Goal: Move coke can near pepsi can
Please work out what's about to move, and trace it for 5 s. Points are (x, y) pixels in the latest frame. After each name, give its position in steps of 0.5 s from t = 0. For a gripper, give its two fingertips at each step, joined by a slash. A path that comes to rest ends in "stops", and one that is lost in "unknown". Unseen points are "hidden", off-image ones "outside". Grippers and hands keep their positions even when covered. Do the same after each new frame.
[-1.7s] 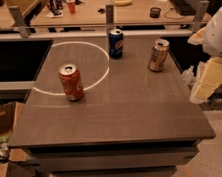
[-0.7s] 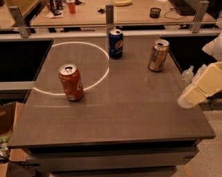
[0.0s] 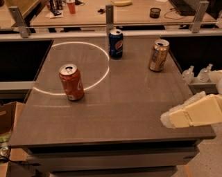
robot gripper: (162, 119)/(210, 74) (158, 125)/(205, 88) (154, 125)/(199, 94) (152, 122)/(194, 94) (151, 121)/(193, 92) (143, 124)/(183, 90) (132, 128)/(170, 87) (117, 129)/(155, 82) (95, 121)/(133, 76) (78, 114)/(117, 73) (75, 114)/(116, 74)

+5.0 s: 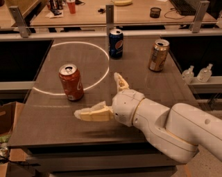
red coke can: (71, 82) (71, 82) (71, 82) (71, 82) (71, 82) (71, 81) (70, 78) (76, 73) (90, 65) (101, 60) (102, 59)
robot gripper: (75, 114)/(116, 74) (70, 111)/(112, 73) (65, 108)/(107, 72) (60, 104)/(101, 71) (56, 99)/(92, 69) (54, 92)/(82, 68) (56, 85)/(76, 69) (65, 78)/(82, 66) (78, 71)/(96, 60) (90, 65)/(107, 55) (91, 65)/(108, 55)

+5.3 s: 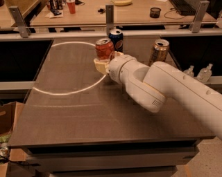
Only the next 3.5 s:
red coke can: (106, 55) (101, 56) (94, 61) (94, 60) (95, 59) (96, 58) stops
robot gripper: (95, 60)/(112, 52) (90, 60)/(108, 54) (82, 64)/(101, 58) (83, 62)/(101, 57) (85, 61)/(102, 55) (85, 60)/(103, 54) (85, 60)/(103, 54) (87, 60)/(104, 53)

